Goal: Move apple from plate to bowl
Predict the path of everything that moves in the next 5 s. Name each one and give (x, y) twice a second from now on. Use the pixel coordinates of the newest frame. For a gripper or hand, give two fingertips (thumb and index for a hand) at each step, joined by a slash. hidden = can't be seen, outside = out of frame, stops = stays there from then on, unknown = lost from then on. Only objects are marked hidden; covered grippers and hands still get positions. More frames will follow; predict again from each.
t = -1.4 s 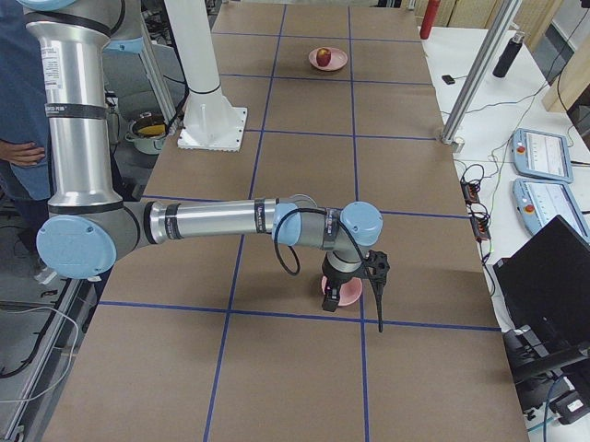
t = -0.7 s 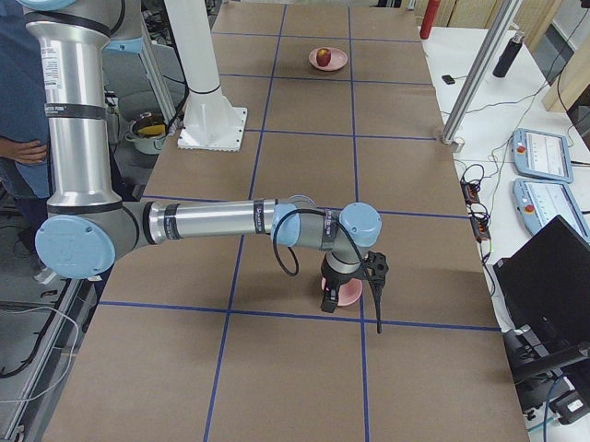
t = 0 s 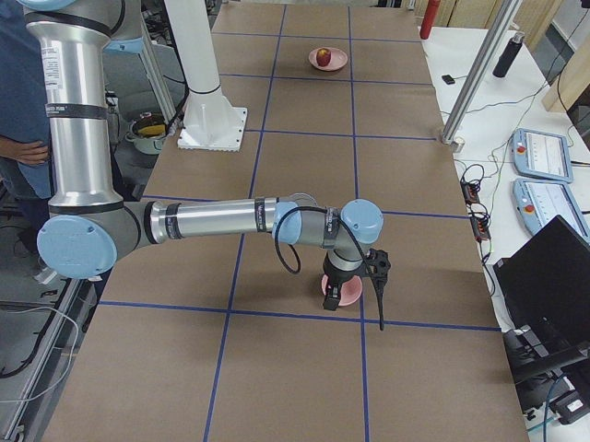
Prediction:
small pink bowl: (341, 288) (341, 288) (341, 288) (341, 288) (341, 288) hidden hidden hidden hidden hidden (372, 154)
human hand: (41, 143)/(49, 149) (43, 142)/(51, 148) (44, 142)/(52, 148) (47, 140)/(56, 146) (52, 137)/(62, 143) (52, 179)/(58, 188) (48, 267)/(45, 281) (44, 354)/(32, 373) (38, 407)/(27, 427) (29, 412)/(30, 427) outside
robot's left gripper: outside outside outside outside outside outside outside outside outside outside (342, 11)/(343, 20)
robot's right gripper: (331, 274)/(327, 304) (345, 274)/(347, 305) (353, 266)/(358, 296) (354, 279)/(360, 309) (348, 288)/(355, 317) (339, 288)/(346, 316) (337, 291)/(342, 316) (341, 299)/(341, 301) (356, 264)/(356, 265) (374, 214)/(374, 215) (367, 171)/(367, 172)

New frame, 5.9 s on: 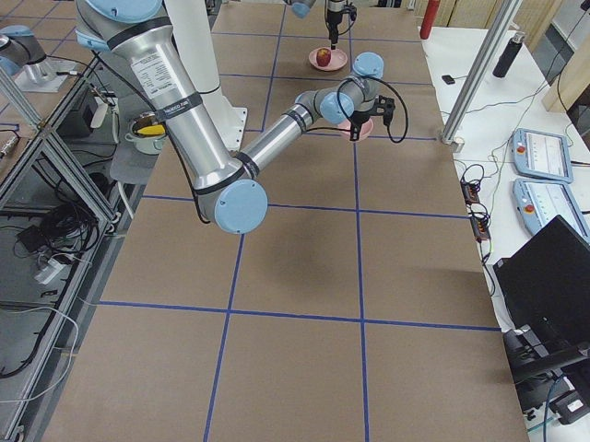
red apple: (324, 57) (324, 57) (324, 57) (323, 57) (322, 56) (322, 54) (324, 50) (325, 46) (329, 55) (332, 64) (336, 79)
small pink bowl: (356, 127) (351, 122) (347, 119) (344, 118) (344, 118) (343, 119) (342, 121) (341, 123) (341, 125) stops
robot's left gripper: (330, 37)/(332, 47) (326, 43)/(328, 53) (326, 48)/(327, 58) (325, 50)/(326, 60) (321, 50)/(322, 59) (315, 46)/(316, 54) (318, 38)/(319, 48) (326, 41)/(327, 51) (329, 44)/(331, 54) (331, 54)/(334, 64) (336, 76)/(340, 85)
robot's right gripper: (353, 139)/(352, 140) (348, 134)/(348, 135) (343, 130)/(343, 130) (340, 129)/(340, 130) (340, 130)/(340, 130) (339, 129)/(339, 130) (336, 131)/(336, 132) (339, 132)/(339, 133) (340, 133)/(340, 136) (348, 119)/(347, 134) (357, 129)/(355, 147)

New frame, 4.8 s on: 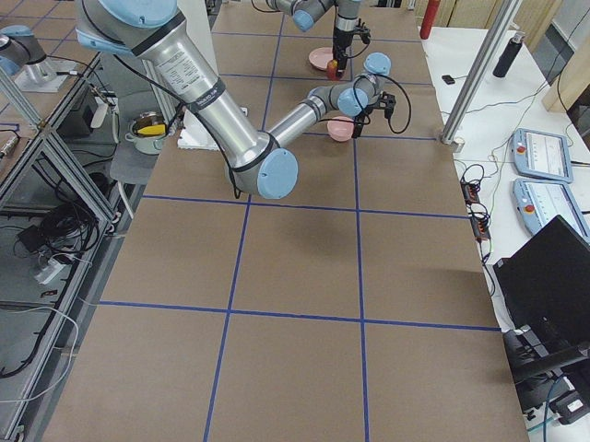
red apple: (334, 69) (338, 91) (341, 107) (343, 119) hidden hidden hidden hidden (343, 127) stops
robot's left gripper: (334, 66)/(337, 75) (339, 88)/(342, 98) (341, 107)/(344, 117) (342, 116)/(344, 127) (342, 119)/(345, 131) (344, 112)/(347, 123) (352, 80)/(352, 90) (354, 39)/(352, 49) outside/(347, 8) outside outside
robot's right gripper: (356, 119)/(353, 137) (357, 143)/(356, 162) (360, 164)/(361, 183) (363, 172)/(363, 192) (363, 172)/(364, 192) (367, 173)/(368, 193) (370, 193)/(374, 214) (371, 217)/(374, 242) (367, 240)/(366, 267) (357, 266)/(355, 297) (347, 278)/(345, 309)

